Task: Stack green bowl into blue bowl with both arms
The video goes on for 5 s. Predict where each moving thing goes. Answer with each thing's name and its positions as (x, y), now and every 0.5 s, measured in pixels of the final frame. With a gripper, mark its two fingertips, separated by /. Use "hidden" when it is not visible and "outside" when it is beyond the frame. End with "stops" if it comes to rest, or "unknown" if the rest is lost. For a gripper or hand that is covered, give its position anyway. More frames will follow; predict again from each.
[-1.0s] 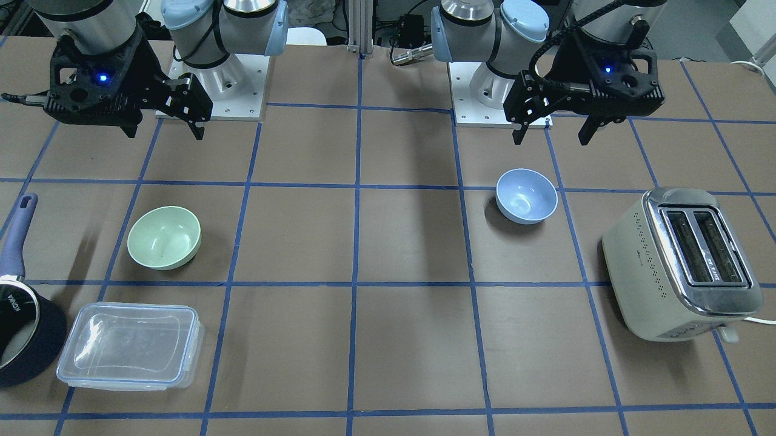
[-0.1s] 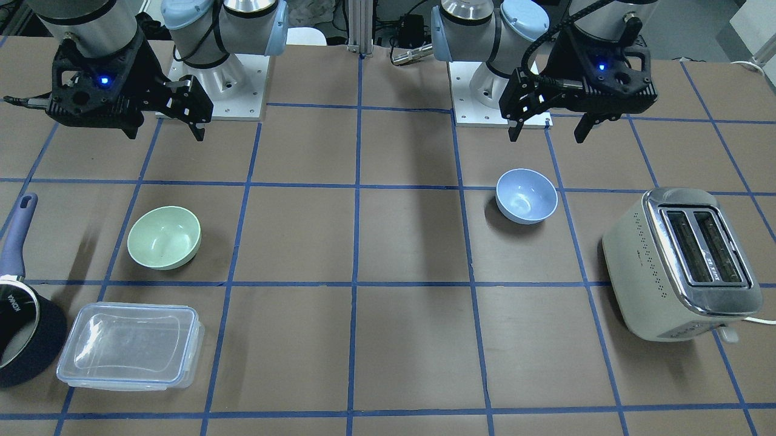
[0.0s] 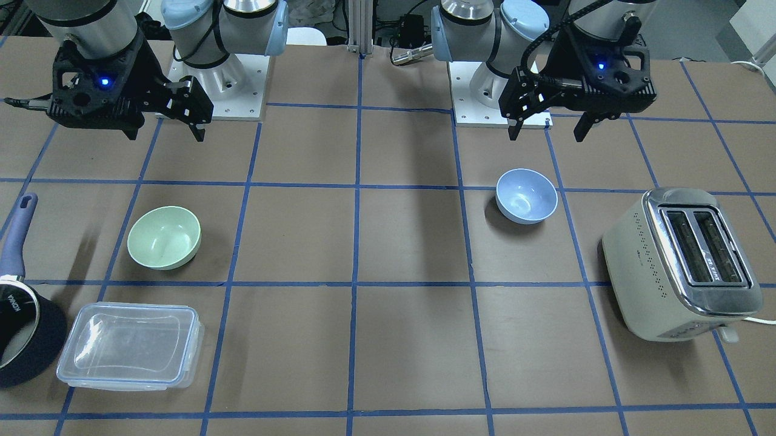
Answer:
green bowl: (164, 237) (164, 237) (164, 237) (164, 237) (164, 237) (164, 237) (165, 235) (165, 236) (166, 237) (166, 238) (212, 240)
blue bowl: (526, 196) (526, 196) (526, 196) (526, 196) (526, 196) (487, 204) (426, 216) (392, 230) (375, 246) (358, 262) (353, 266)
robot's left gripper: (574, 138)/(515, 137) (552, 150)/(499, 150) (528, 177)/(486, 180) (518, 189)/(482, 194) (501, 194)/(490, 196) (486, 210)/(484, 210) (396, 214)/(394, 214) (343, 244)/(341, 244) (332, 259)/(330, 260) (356, 258)/(321, 260) (456, 232)/(403, 228)
robot's right gripper: (200, 137)/(139, 136) (199, 137)/(138, 135) (175, 164)/(116, 161) (129, 213)/(75, 211) (140, 241)/(93, 241) (155, 241)/(114, 241) (154, 238)/(141, 238) (138, 241)/(134, 241) (126, 241)/(123, 241) (138, 243)/(135, 243) (194, 247)/(191, 248)

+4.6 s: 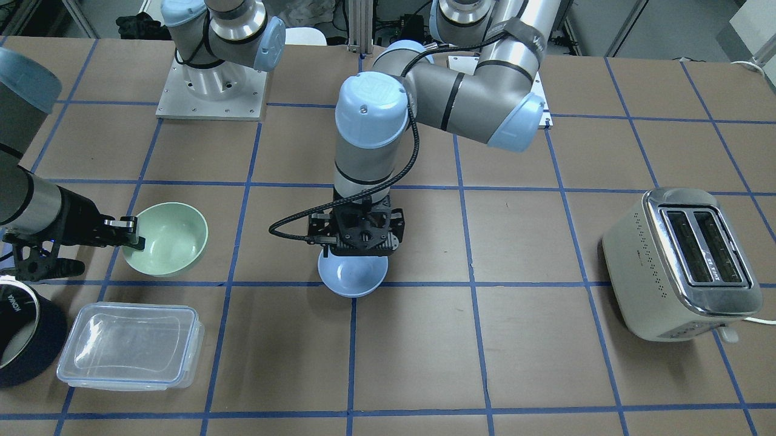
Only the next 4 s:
green bowl: (166, 239) (231, 241) (296, 244) (354, 246) (354, 252) (353, 258) stops
robot's left gripper: (376, 254)/(331, 255) (493, 215)/(439, 208) (552, 154)/(494, 146) (561, 147)/(503, 140) (579, 161)/(517, 156) stops
robot's right gripper: (144, 244)/(142, 245) (226, 246)/(223, 246) (310, 244)/(307, 244) (325, 251)/(323, 252) (329, 252)/(324, 253) (329, 247)/(288, 255) (246, 221)/(192, 221) (191, 163)/(133, 157) (173, 150)/(110, 142)

